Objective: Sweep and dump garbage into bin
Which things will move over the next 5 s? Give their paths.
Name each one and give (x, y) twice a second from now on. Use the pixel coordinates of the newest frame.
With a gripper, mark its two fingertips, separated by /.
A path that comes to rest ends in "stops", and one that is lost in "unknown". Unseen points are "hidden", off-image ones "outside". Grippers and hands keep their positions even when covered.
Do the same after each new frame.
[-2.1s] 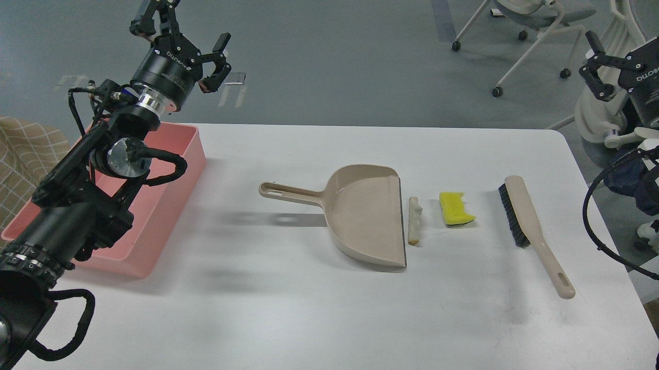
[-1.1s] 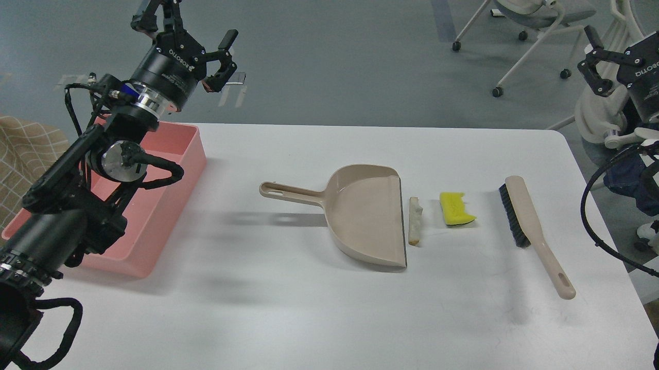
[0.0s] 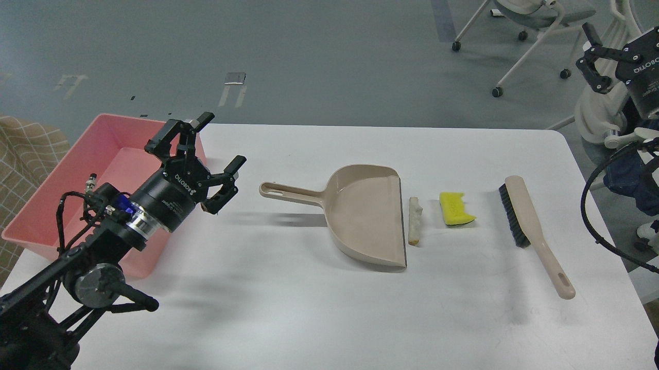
beige dustpan: (357, 212) (357, 212) (357, 212) (357, 212) (357, 212) (359, 208) (369, 188) (349, 178) (323, 175) (333, 195) (331, 210)
robot's left gripper: (213, 117)/(241, 155) (261, 163)/(269, 191) (276, 193)/(274, 215) (288, 185)/(286, 208) (284, 178)/(282, 198) (289, 176)/(288, 189) (289, 175)/(289, 176) (234, 132)/(234, 133) (239, 151)/(239, 151) (255, 170)/(254, 170) (256, 184)/(256, 185)
robot's right gripper: outside/(592, 21) outside/(590, 24) outside/(594, 23) outside/(597, 26) outside/(596, 28) outside/(596, 27) outside/(596, 27) outside/(594, 30) (642, 40)/(601, 86) (618, 119)/(630, 156) (552, 202)/(591, 214)

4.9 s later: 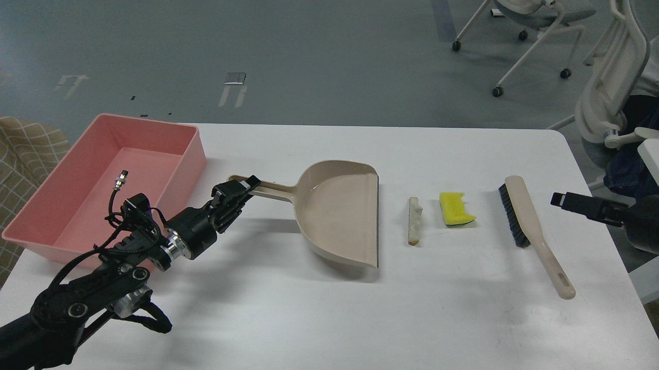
beige dustpan: (331, 210) (331, 211) (330, 215) (325, 216) (322, 215) (324, 215) (331, 211) (333, 210) (332, 207) (332, 201) (337, 196)
beige hand brush: (529, 227) (529, 227) (529, 227) (529, 227) (526, 227) (490, 224) (419, 221) (359, 218) (405, 185) (443, 181) (425, 185)
yellow sponge piece: (455, 209) (455, 209) (455, 209) (455, 209) (455, 209) (452, 208) (391, 198) (325, 197) (375, 169) (412, 167) (392, 167)
white bread piece: (415, 221) (415, 221) (415, 221) (415, 221) (415, 221) (415, 221) (390, 221) (332, 226) (324, 220) (325, 215) (329, 211)
robot's left gripper: (256, 183)/(256, 184) (257, 185)/(257, 186) (255, 190)/(255, 191) (251, 190)/(251, 192) (249, 193)/(249, 195) (248, 194)/(248, 196) (258, 190)/(257, 192) (259, 188)/(258, 190) stops
robot's right gripper: (555, 192)/(593, 205) (544, 241)/(586, 253) (532, 247)/(558, 254) (520, 250)/(540, 255) (528, 254)/(528, 254) (499, 251)/(499, 251) (424, 249)/(424, 249) (362, 249)/(362, 249) (401, 213)/(401, 213) (455, 209)/(455, 209) (393, 213)/(393, 213)

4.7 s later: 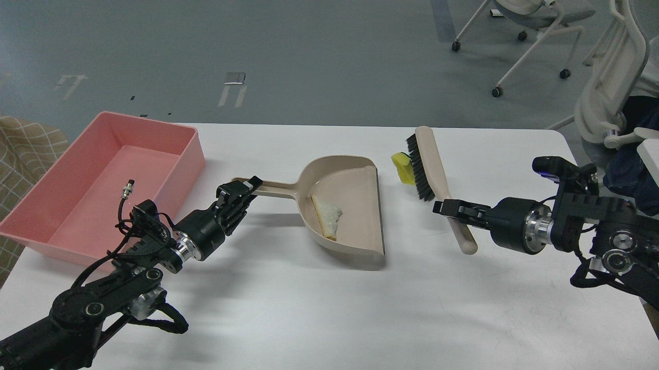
beige dustpan: (335, 202) (338, 192) (342, 181) (338, 173) (334, 165) (336, 165) (339, 167) (343, 166) (345, 161) stops
beige hand brush: (437, 183) (416, 186) (395, 190) (401, 191) (410, 195) (411, 193) (410, 187) (412, 175) (436, 168) (506, 193) (540, 217)
yellow sponge piece: (405, 168) (382, 166) (359, 165) (371, 156) (387, 148) (388, 146) (378, 147) (354, 151) (336, 152) stops
white bread piece: (327, 217) (330, 206) (332, 196) (329, 188) (327, 181) (328, 181) (331, 184) (335, 183) (336, 178) stops
robot's left gripper: (258, 183)/(258, 186) (257, 180)/(256, 182) (259, 165)/(259, 168) (255, 162)/(255, 165) (251, 154)/(251, 157) (253, 154)/(254, 157) (256, 160)/(257, 163) (262, 161)/(263, 164) (262, 157)/(263, 161) stops
robot's right gripper: (437, 210)/(437, 210) (380, 219)/(380, 219) (392, 218)/(392, 218) (402, 217)/(402, 217) (414, 220)/(414, 220) (414, 222)/(414, 222) (412, 215)/(412, 215) (414, 191)/(414, 191) (430, 195)/(430, 195) (522, 218)/(522, 218) (540, 248)/(540, 248)

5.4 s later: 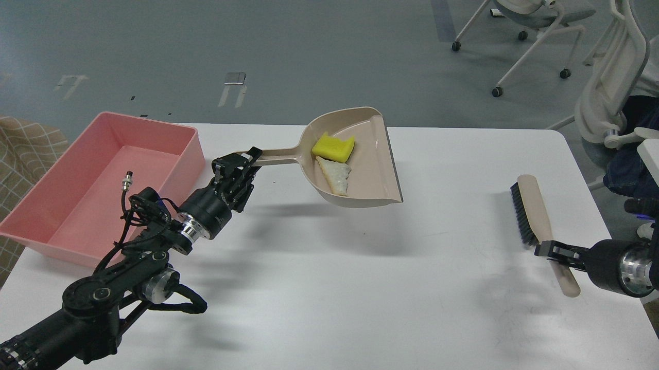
beige dustpan: (344, 157) (344, 157) (343, 156) (342, 155) (341, 150) (323, 132) (294, 110) (255, 97) (206, 101) (161, 115) (133, 136)
beige hand brush: (540, 226) (530, 229) stops
yellow sponge piece: (333, 148) (333, 148) (333, 147) (332, 145) (330, 140) (314, 122) (285, 100) (246, 88) (197, 93) (152, 106) (129, 126)
white bread piece: (334, 175) (333, 174) (333, 174) (332, 172) (331, 168) (314, 151) (284, 130) (245, 118) (197, 122) (152, 134) (123, 152)
robot's left gripper: (258, 153)/(259, 157) (258, 153)/(259, 157) (257, 153)/(258, 156) (258, 153)/(259, 156) (254, 147)/(255, 151) (234, 128)/(235, 131) (204, 111)/(206, 115) (154, 89)/(156, 94) (93, 105)/(96, 110) (51, 108)/(53, 114) (12, 121)/(13, 126)
robot's right gripper: (537, 252)/(543, 254) (523, 253)/(534, 257) (519, 250)/(535, 257) (522, 242)/(548, 253) (539, 152)/(572, 173) (529, 71)/(519, 116) (555, 59)/(519, 102) (571, 63)/(531, 105) (572, 65)/(532, 107) (571, 78)/(533, 119) (576, 76)/(537, 117)

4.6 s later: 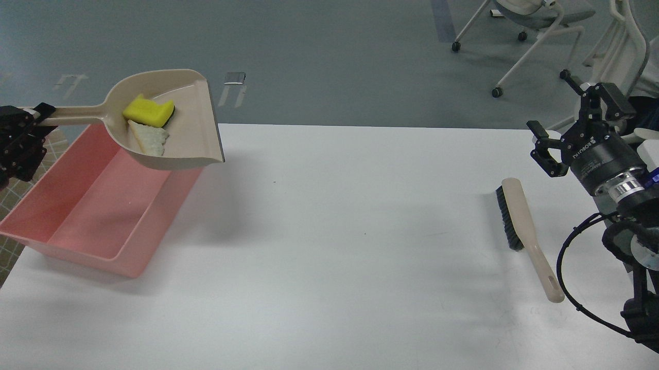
beige dustpan: (158, 119) (122, 143) (90, 143) (72, 133) (62, 118) (54, 74) (170, 67) (282, 77) (303, 113) (324, 148) (337, 196)
yellow sponge piece: (149, 111) (121, 133) (111, 136) (142, 145) (172, 167) stops
white bread piece: (148, 138) (113, 158) (85, 158) (90, 154) (123, 175) (153, 198) (153, 198) (153, 198) hidden hidden (153, 198)
robot's left gripper: (48, 111)/(50, 115) outside outside outside outside outside outside (175, 46)/(177, 52) (226, 86)/(228, 91) (233, 127)/(235, 131) (251, 179)/(251, 183)
robot's right gripper: (572, 77)/(533, 118) (576, 76)/(537, 118) (577, 82)/(539, 122) (582, 82)/(543, 123) (585, 81)/(546, 122) (600, 81)/(558, 122) (638, 47)/(586, 90) (654, 26)/(597, 71) outside/(603, 70) outside/(615, 78) outside/(616, 69)

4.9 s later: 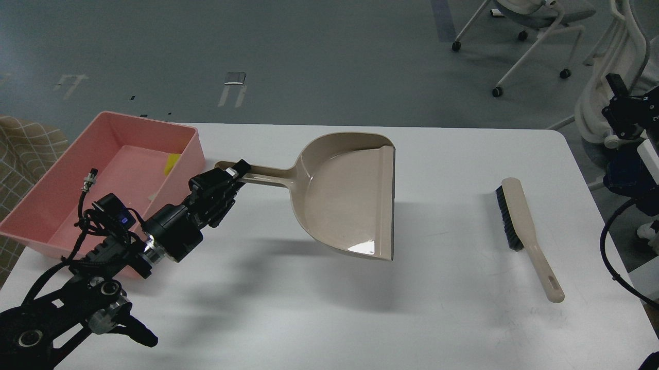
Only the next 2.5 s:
beige dustpan: (338, 193) (333, 212) (332, 221) (340, 217) stops
robot's left gripper: (248, 172)/(248, 176) (258, 198)/(257, 202) (259, 192)/(254, 211) (237, 180)/(232, 201) (211, 118)/(215, 147) (116, 19)/(150, 60)

